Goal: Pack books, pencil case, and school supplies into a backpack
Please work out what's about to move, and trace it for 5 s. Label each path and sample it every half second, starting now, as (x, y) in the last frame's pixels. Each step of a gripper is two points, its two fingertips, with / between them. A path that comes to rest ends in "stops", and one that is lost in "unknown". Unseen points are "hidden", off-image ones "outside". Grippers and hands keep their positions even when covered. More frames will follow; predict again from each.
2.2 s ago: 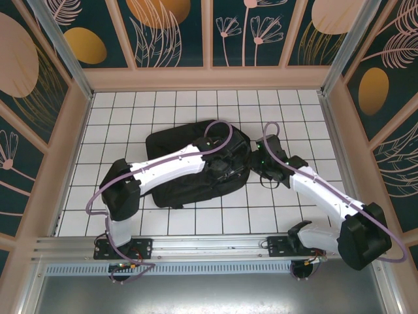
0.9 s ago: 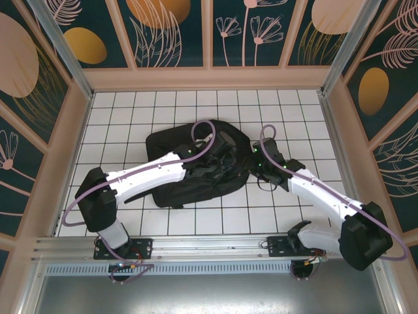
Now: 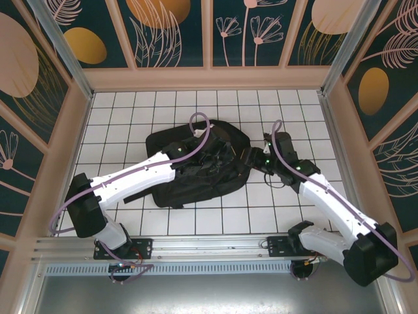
left gripper: (234, 152)/(223, 170) (234, 150)/(222, 169) (234, 149)/(221, 168) (234, 149)/(220, 168) (229, 147)/(214, 166) (219, 145)/(204, 162) (209, 142)/(193, 159) (195, 133)/(175, 151) (176, 122)/(152, 145) (184, 140)/(163, 165) (232, 160)/(215, 179)
right gripper: (243, 152)/(240, 173) (246, 164)/(235, 175) (248, 176)/(239, 175) (250, 188)/(243, 175) (249, 190)/(244, 174) (246, 185)/(242, 173) (243, 181)/(240, 171) (242, 178)/(239, 170) (241, 177)/(238, 170) stops

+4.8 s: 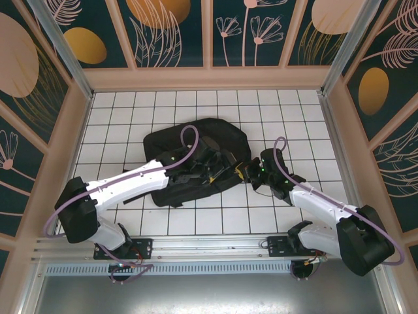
left gripper: (232, 159)/(214, 180) (233, 162)/(219, 178) (234, 165)/(224, 177) (233, 168)/(228, 173) (232, 170)/(231, 171) (226, 170)/(225, 171) (221, 171)/(219, 172) (222, 167)/(218, 175) (233, 140)/(229, 148) (136, 123)/(96, 140) (125, 156)/(91, 168)
right gripper: (240, 175)/(236, 168) (240, 175)/(236, 168) (240, 175)/(236, 168) (242, 173)/(239, 165) (244, 170)/(241, 162) (245, 165)/(242, 160) (245, 161)/(243, 157) (242, 153)/(239, 148) (252, 145)/(249, 138) (274, 127)/(279, 121) (289, 130)/(323, 136)

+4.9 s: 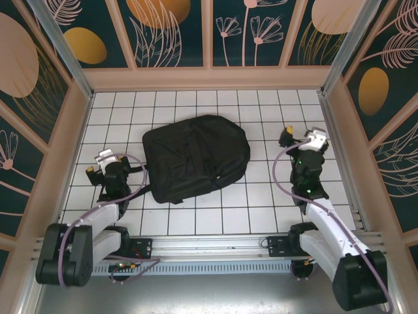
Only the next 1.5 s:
left gripper: (124, 158)/(89, 169) (129, 151)/(95, 161) (134, 145)/(101, 152) (137, 141)/(104, 147)
right gripper: (289, 129)/(323, 135) (286, 133)/(320, 139) (283, 138)/(316, 142) (281, 141)/(313, 145)

